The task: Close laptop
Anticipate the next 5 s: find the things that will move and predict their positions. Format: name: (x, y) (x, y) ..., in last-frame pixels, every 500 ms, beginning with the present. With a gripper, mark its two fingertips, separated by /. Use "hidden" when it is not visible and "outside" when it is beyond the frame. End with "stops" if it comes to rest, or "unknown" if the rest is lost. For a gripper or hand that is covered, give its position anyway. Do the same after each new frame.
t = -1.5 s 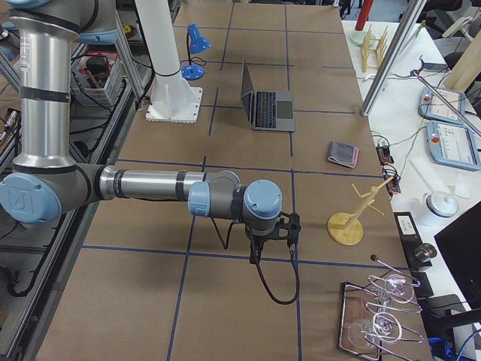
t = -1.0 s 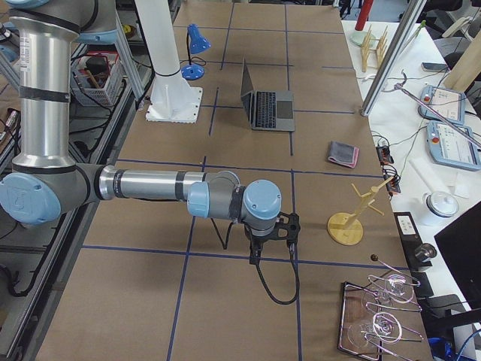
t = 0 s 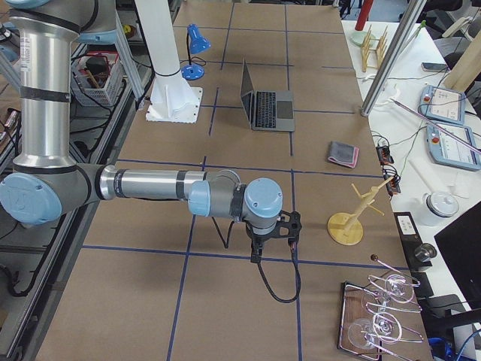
robot's left gripper: outside outside outside outside/(274, 1) (266, 8)/(268, 11) (257, 29)/(257, 30) (241, 42)/(241, 42) (230, 52)/(230, 52) (228, 60)/(228, 60) (231, 67)/(231, 67) (231, 70)/(231, 70)
robot's right gripper: (260, 228)/(256, 255) (261, 222)/(259, 249) (266, 213)/(265, 240) (267, 209)/(266, 236) (268, 188)/(267, 214) (264, 147)/(261, 170) (250, 119)/(249, 130) (235, 104)/(235, 104) (224, 96)/(224, 96) (226, 93)/(226, 93) (228, 94)/(228, 94)

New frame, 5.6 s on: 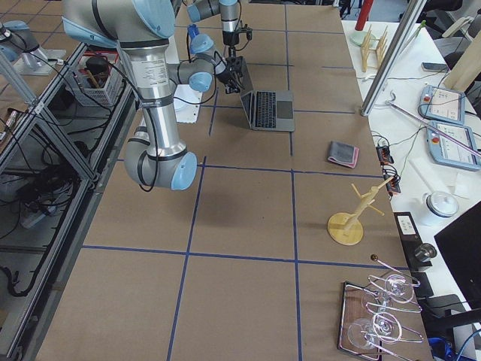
robot's left gripper: (235, 71)/(235, 71) (245, 67)/(245, 68) (260, 68)/(260, 68) (271, 73)/(271, 73) (275, 79)/(275, 79) (276, 83)/(276, 83) (280, 88)/(280, 88) (285, 93)/(285, 93) (285, 95)/(285, 95) (287, 91)/(288, 93) (286, 64)/(290, 71)
robot's right gripper: (238, 92)/(238, 92) (248, 92)/(248, 92) (255, 93)/(255, 93) (262, 96)/(262, 96) (274, 101)/(274, 101) (283, 106)/(283, 106) (286, 110)/(286, 110) (290, 109)/(290, 109) (297, 105)/(296, 113) (301, 104)/(298, 120) (293, 114)/(291, 131)

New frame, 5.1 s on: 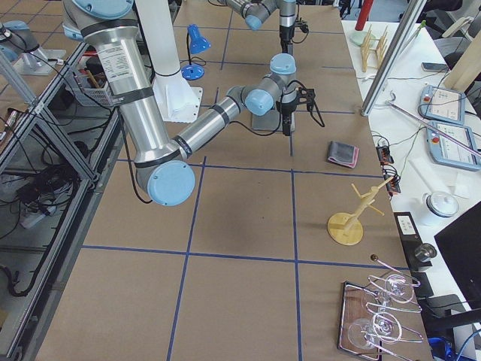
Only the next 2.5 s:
robot's left gripper: (285, 56)/(289, 63) (280, 24)/(280, 32) (276, 2)/(275, 10) outside/(269, 1) stops
robot's right gripper: (289, 118)/(288, 135) (270, 148)/(274, 166) (256, 199)/(261, 224) (250, 223)/(254, 250) stops

